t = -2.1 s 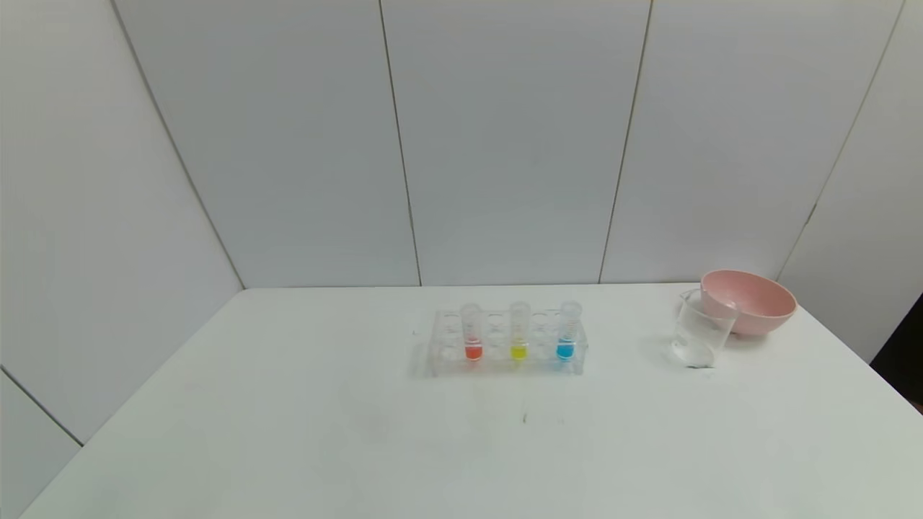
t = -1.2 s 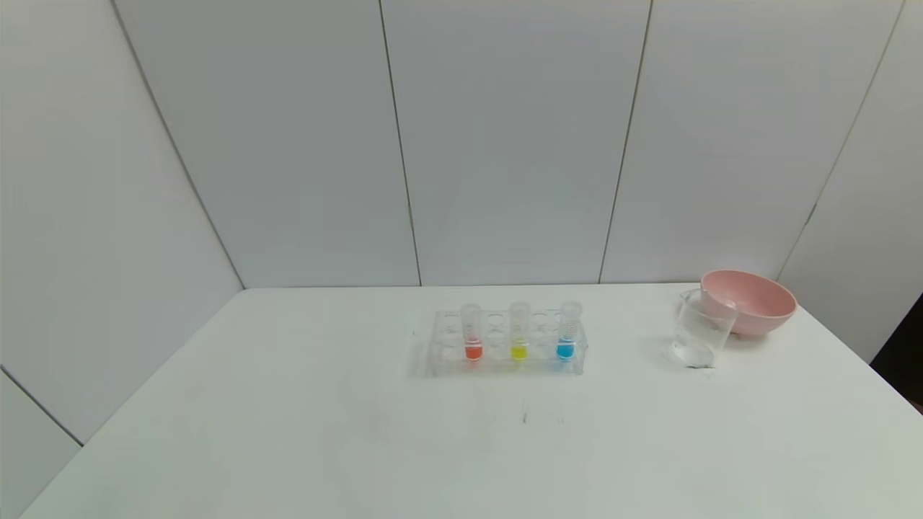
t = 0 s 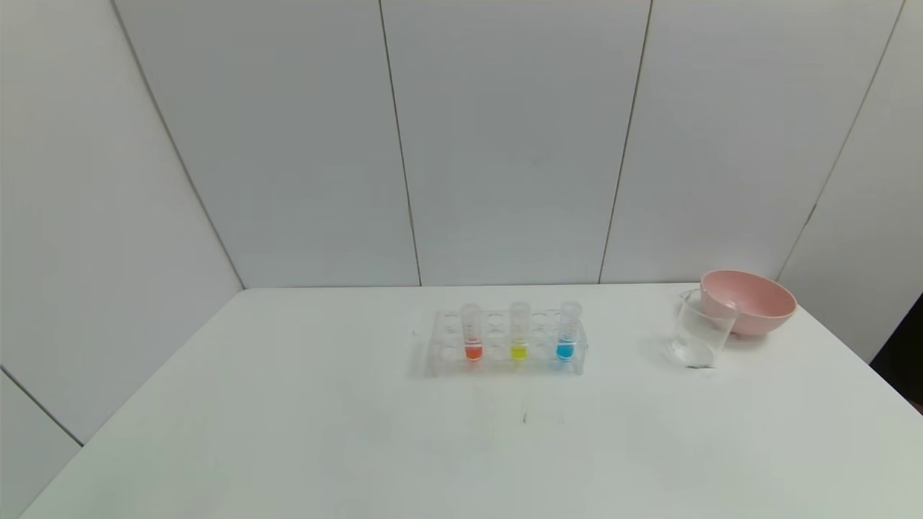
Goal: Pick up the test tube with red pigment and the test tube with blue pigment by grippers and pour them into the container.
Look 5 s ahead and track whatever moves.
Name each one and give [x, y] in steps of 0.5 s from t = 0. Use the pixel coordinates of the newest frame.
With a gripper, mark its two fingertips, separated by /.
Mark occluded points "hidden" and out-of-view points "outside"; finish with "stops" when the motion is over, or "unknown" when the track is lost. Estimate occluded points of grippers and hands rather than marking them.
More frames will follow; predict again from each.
robot's right gripper: outside [917, 387]/outside [742, 372]/[818, 360] [612, 387]/[695, 375] [482, 391]/[565, 377] [435, 376]/[510, 360] [435, 333]/[502, 322] [434, 317]/[496, 309] [438, 311]/[496, 304] [451, 307]/[487, 303] [462, 303]/[479, 301]

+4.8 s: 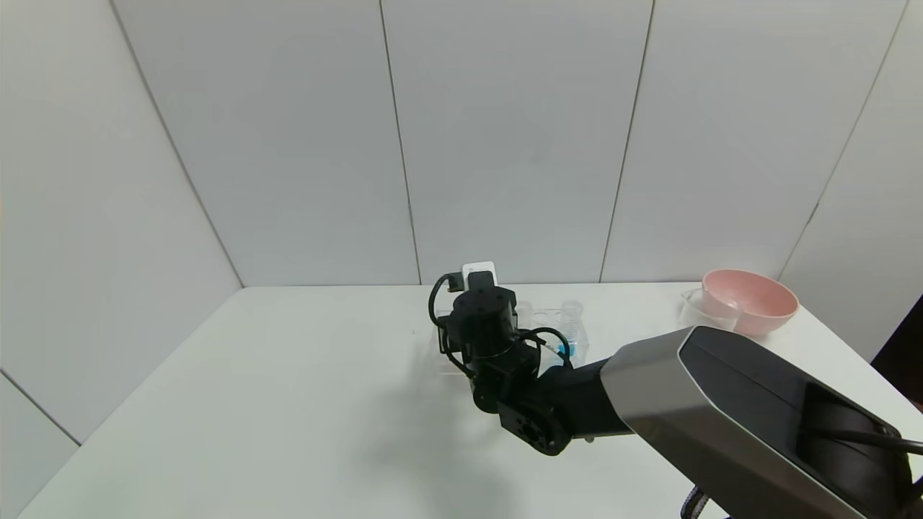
test tube with red pigment: hidden hidden hidden hidden hidden [731, 356] [797, 339] [807, 304] [783, 283] [783, 276] [792, 279]
robot's right gripper: [461, 303]/[479, 301] [462, 298]/[480, 296] [454, 264]/[474, 261] [456, 261]/[476, 258] [476, 309]/[496, 301] [612, 333]/[625, 323] [766, 314]/[772, 302] [787, 285]/[794, 275] [754, 261]/[760, 252] [751, 270]/[755, 258] [747, 281]/[750, 268]

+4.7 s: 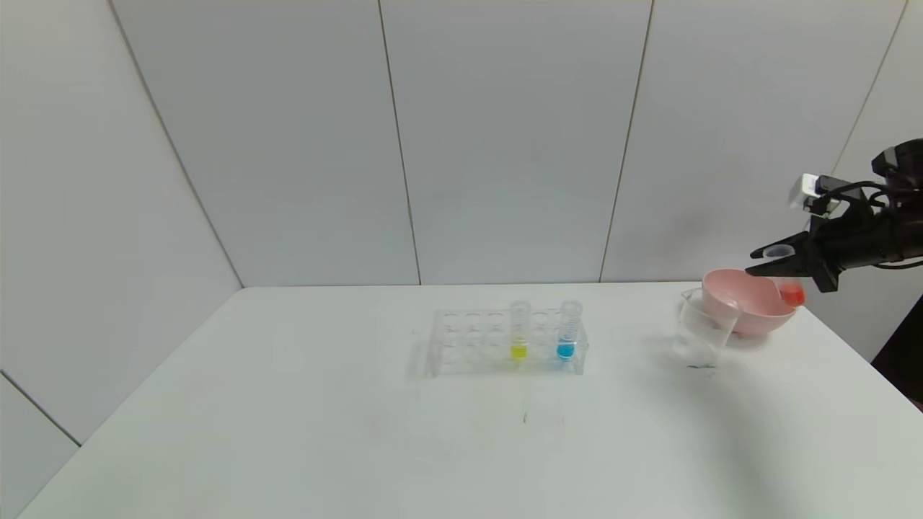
test tube with red pigment: [786, 275] [795, 281] [802, 285] [796, 283] [790, 280] [793, 274] [789, 268] [797, 265] [798, 261] [802, 258] [811, 256]
robot's right gripper: [752, 269]/[755, 256] [754, 291]/[756, 276] [762, 289]/[764, 273] [751, 291]/[753, 275] [751, 289]/[753, 272] [752, 286]/[753, 269] [749, 281]/[749, 264] [756, 280]/[755, 262] [760, 276]/[758, 258] [763, 273]/[760, 255] [775, 274]/[771, 255]

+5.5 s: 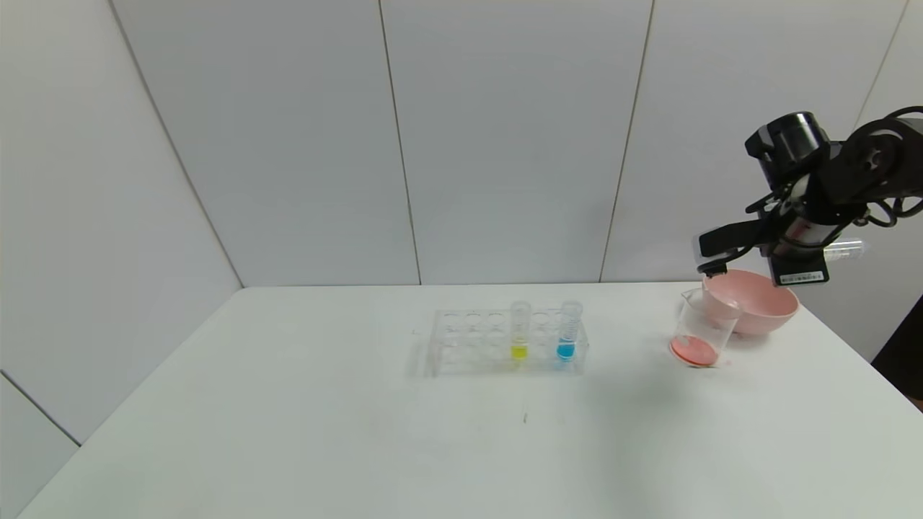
test tube with red pigment: [816, 252] [820, 250] [815, 239] [792, 241] [769, 244] [761, 236] [752, 236] [768, 239] [770, 254] [773, 268] [770, 283]
robot's right gripper: [778, 271]/[774, 252] [779, 269]/[775, 250] [776, 260]/[773, 241] [754, 248]/[758, 230] [729, 237]/[740, 224] [726, 204]/[742, 198] [728, 210]/[745, 209] [757, 199]/[774, 200] [778, 202]/[793, 203] [782, 227]/[797, 228] [766, 250]/[780, 251]

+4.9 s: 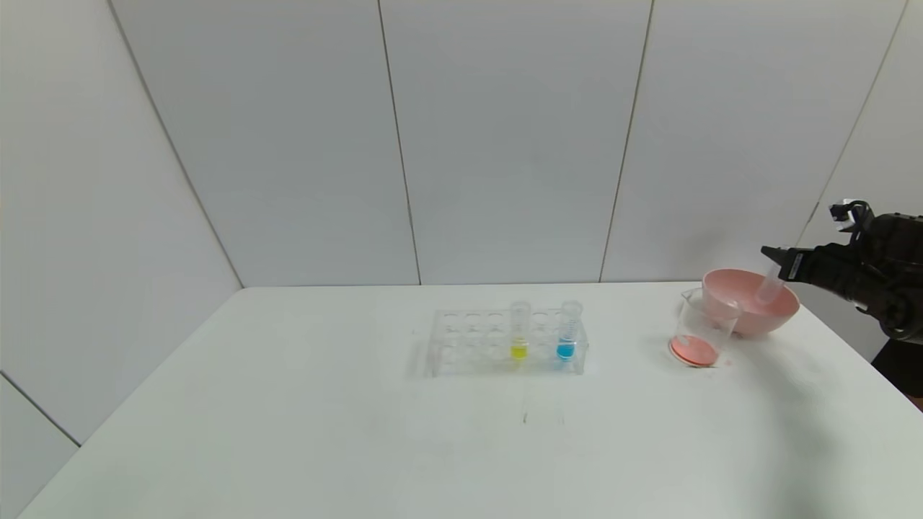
test tube with red pigment: [774, 278] [758, 298] [749, 306] stops
robot's right gripper: [767, 248]/[781, 249] [759, 246]/[785, 248] [760, 243]/[800, 245] [785, 266]/[836, 270] [742, 288]/[806, 293] [671, 307]/[739, 309] [598, 320]/[669, 321] [545, 333]/[610, 331] [532, 323]/[594, 321] [535, 319]/[595, 316] [539, 315]/[599, 313]

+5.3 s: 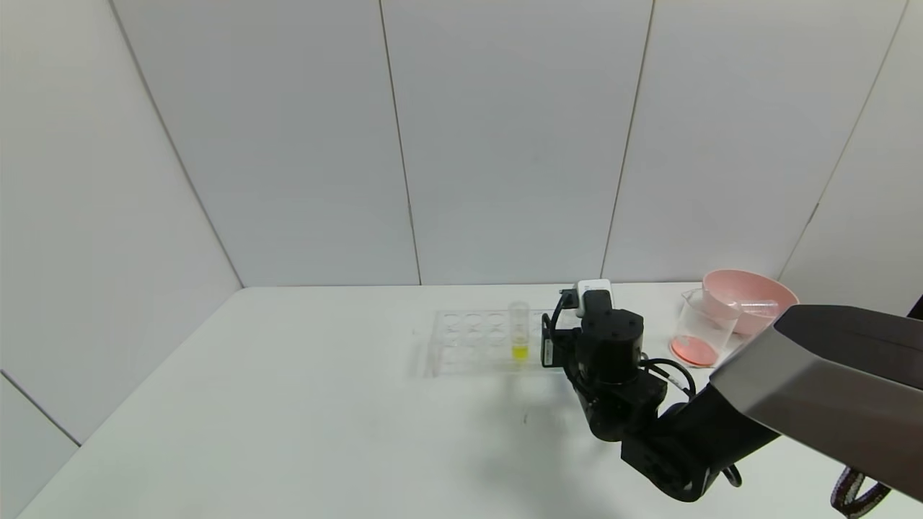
test tube with blue pigment: hidden hidden hidden hidden hidden [611, 290] [682, 290] [788, 290] [828, 276] [808, 270] [790, 272]
robot's right gripper: [545, 315]/[593, 314] [562, 317]/[577, 317] [562, 313]/[578, 312] [568, 279]/[585, 277] [571, 272]/[588, 271] [585, 267]/[601, 265] [671, 278]/[684, 274] [788, 277]/[796, 274] [830, 258]/[839, 255] [799, 255]/[807, 251] [769, 262]/[775, 254]

